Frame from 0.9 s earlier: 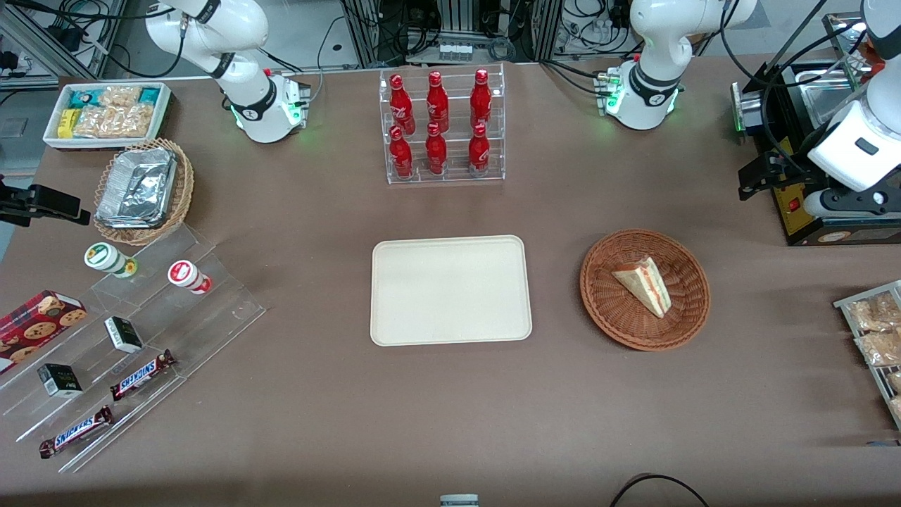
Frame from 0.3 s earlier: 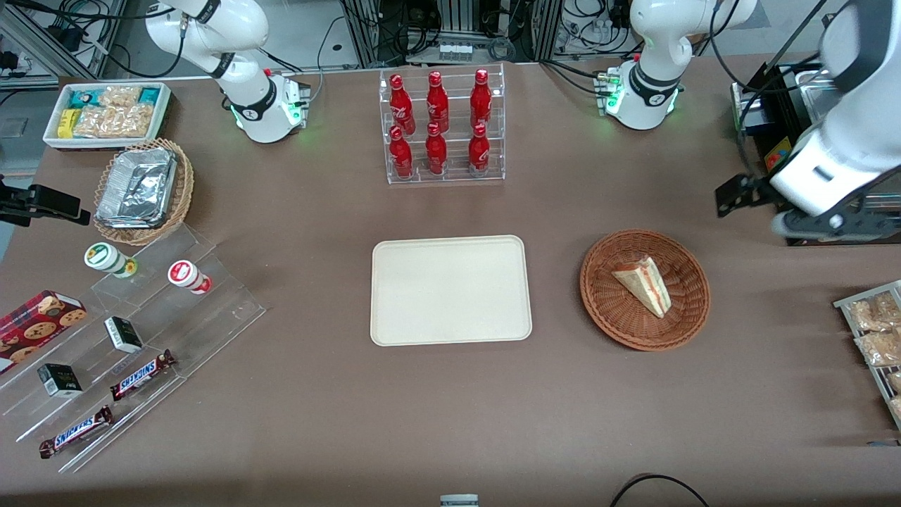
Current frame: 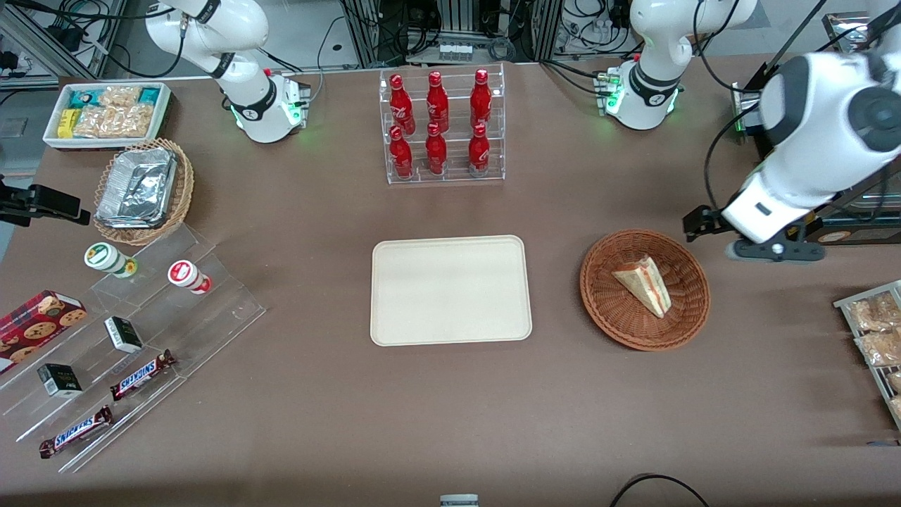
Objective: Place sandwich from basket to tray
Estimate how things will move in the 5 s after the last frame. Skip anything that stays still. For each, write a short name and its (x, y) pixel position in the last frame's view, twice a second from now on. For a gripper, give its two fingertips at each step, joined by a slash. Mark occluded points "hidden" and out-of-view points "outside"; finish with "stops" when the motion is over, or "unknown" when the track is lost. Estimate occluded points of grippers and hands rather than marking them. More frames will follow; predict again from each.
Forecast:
triangular sandwich: (643, 284) (643, 284) (643, 284) (643, 284) (644, 284) (648, 286) (634, 289) (551, 289) (485, 282) (454, 281) (453, 284)
gripper: (691, 238)/(740, 240) (661, 249)/(702, 240) (648, 274)/(674, 248) (637, 285)/(660, 258) (632, 286)/(650, 263) (642, 278)/(650, 269) (630, 277)/(636, 273) (544, 271)/(552, 269) (479, 263)/(486, 261) (448, 267)/(455, 265) (443, 277)/(458, 273)

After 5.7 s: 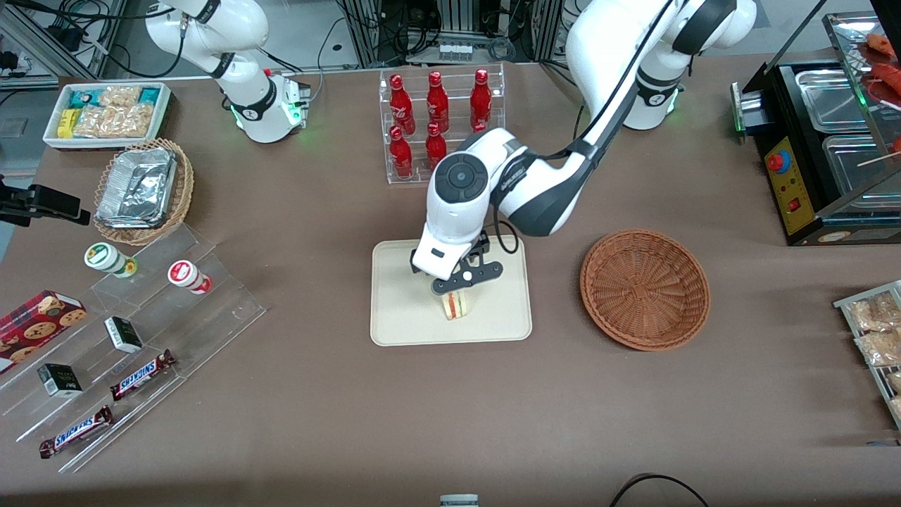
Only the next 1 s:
gripper: (429, 272)/(468, 260) (488, 290)/(531, 278) (566, 296)/(613, 288)

